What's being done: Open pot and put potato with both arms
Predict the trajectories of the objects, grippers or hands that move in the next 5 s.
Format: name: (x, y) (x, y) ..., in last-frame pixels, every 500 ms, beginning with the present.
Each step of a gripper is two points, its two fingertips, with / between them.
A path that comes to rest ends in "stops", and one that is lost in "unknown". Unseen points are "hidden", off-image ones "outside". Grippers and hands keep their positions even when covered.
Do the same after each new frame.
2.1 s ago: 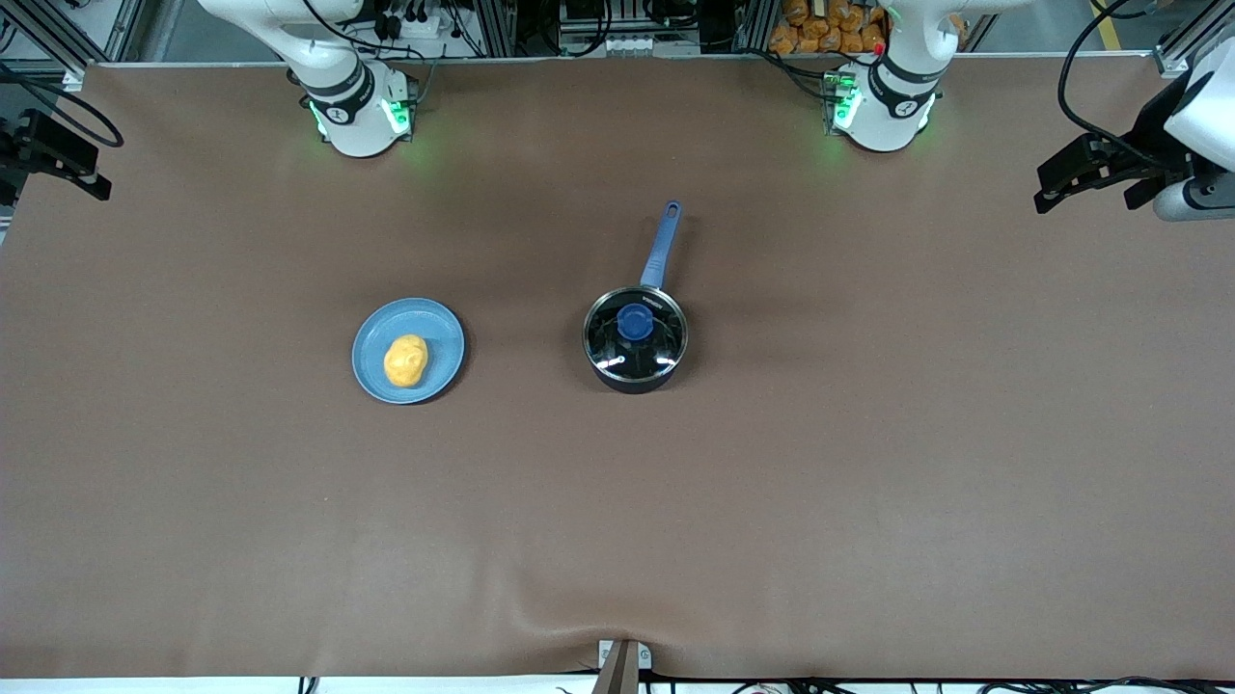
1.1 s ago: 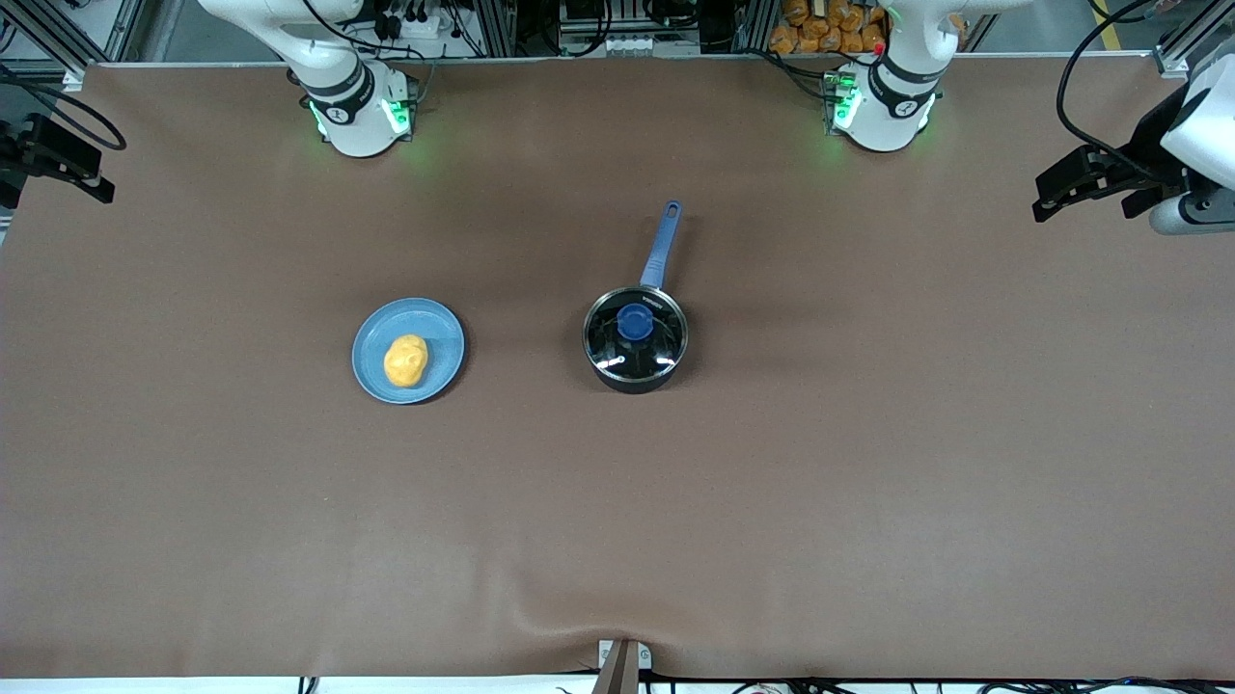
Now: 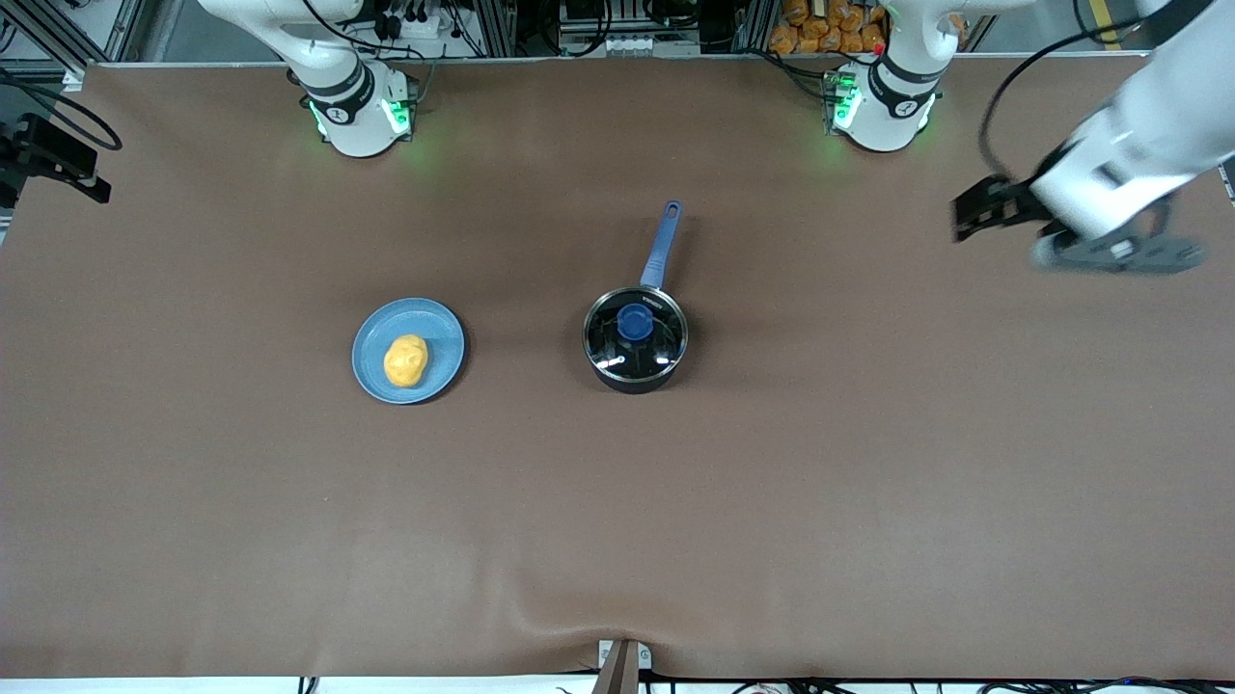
glass lid with blue knob: (635, 334) (635, 334) (635, 334) (635, 334) (635, 334) (635, 334) (635, 334) (635, 334) (635, 334) (640, 331) (698, 341)
robot's left gripper: (964, 234)/(1042, 237) (756, 307)/(823, 316) (634, 312)/(692, 314) (608, 311)/(663, 310) (615, 317)/(664, 317) (617, 319)/(663, 319) (613, 321)/(659, 320) (612, 321)/(657, 321) (615, 321)/(650, 321) (615, 320)/(649, 320) (666, 314)/(706, 311)

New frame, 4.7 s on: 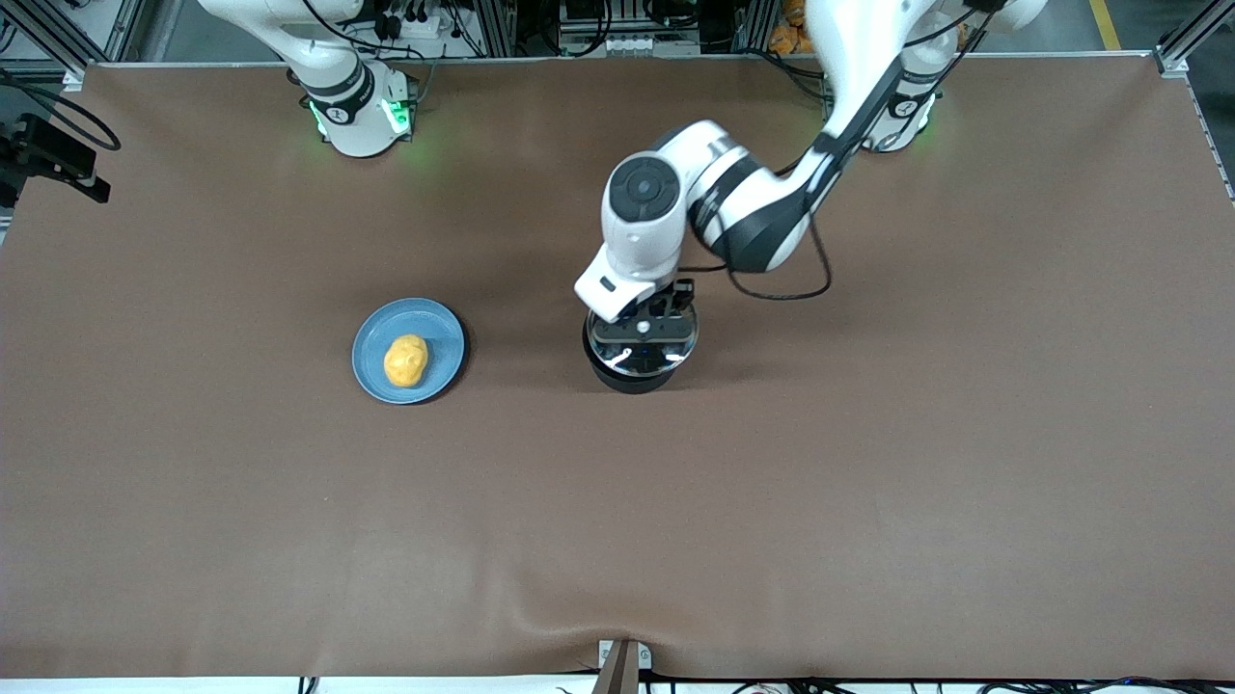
glass lid with blue knob: (643, 330) (746, 352) (871, 392) (902, 411) (914, 421) (895, 412) stops
robot's left gripper: (623, 312)/(659, 312) (726, 335)/(768, 330) (855, 381)/(897, 377) (891, 401)/(931, 398) (904, 421)/(940, 419) (882, 401)/(915, 399) (889, 402)/(922, 400) (896, 408)/(930, 406) (949, 425)/(1009, 419) (1011, 361)/(1086, 353) (1036, 276)/(1114, 271)
robot's right gripper: (17, 199)/(105, 195) (18, 200)/(105, 195) (57, 229)/(140, 222) (112, 300)/(186, 292) (163, 345)/(230, 338) (253, 361)/(310, 358) (321, 367)/(374, 365) (357, 367)/(406, 367) (383, 357)/(432, 358) stops

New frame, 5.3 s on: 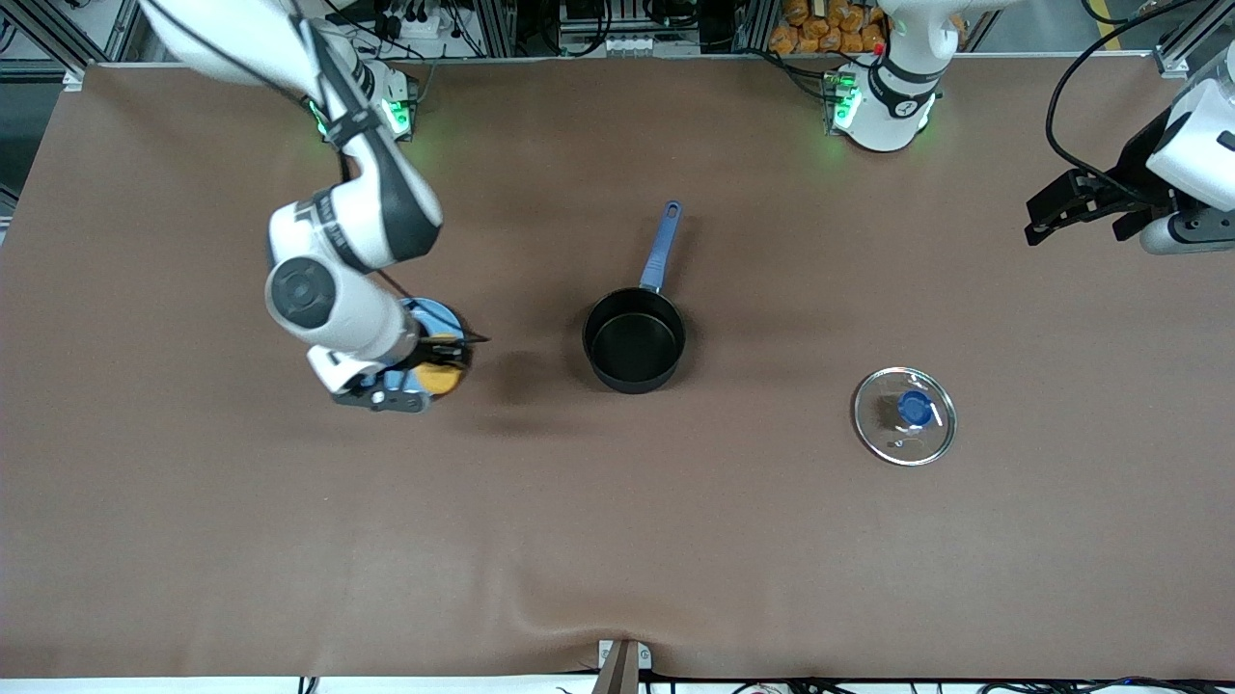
yellow potato: (440, 366) (574, 355) (641, 339) stops
robot's right gripper: (418, 360)/(458, 364) (551, 354)/(592, 356) (617, 334)/(657, 336) (610, 330)/(647, 332) (615, 332)/(652, 335) (615, 336)/(666, 341) (596, 334)/(650, 343) (472, 374)/(533, 393) (342, 362)/(405, 389) (215, 306)/(288, 329) (137, 253)/(218, 267)

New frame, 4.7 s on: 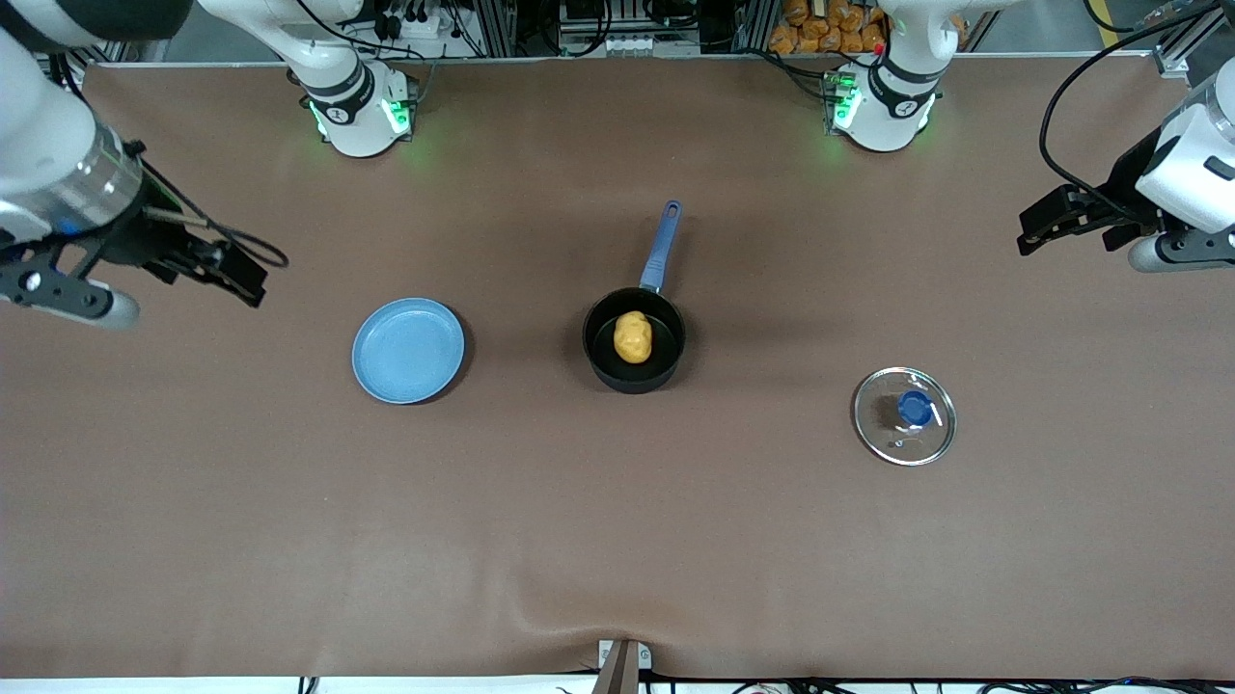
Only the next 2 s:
robot's right gripper: (179, 278)/(257, 300) (55, 233)/(138, 241) (30, 235)/(116, 238) (21, 230)/(109, 234) (34, 229)/(123, 230)

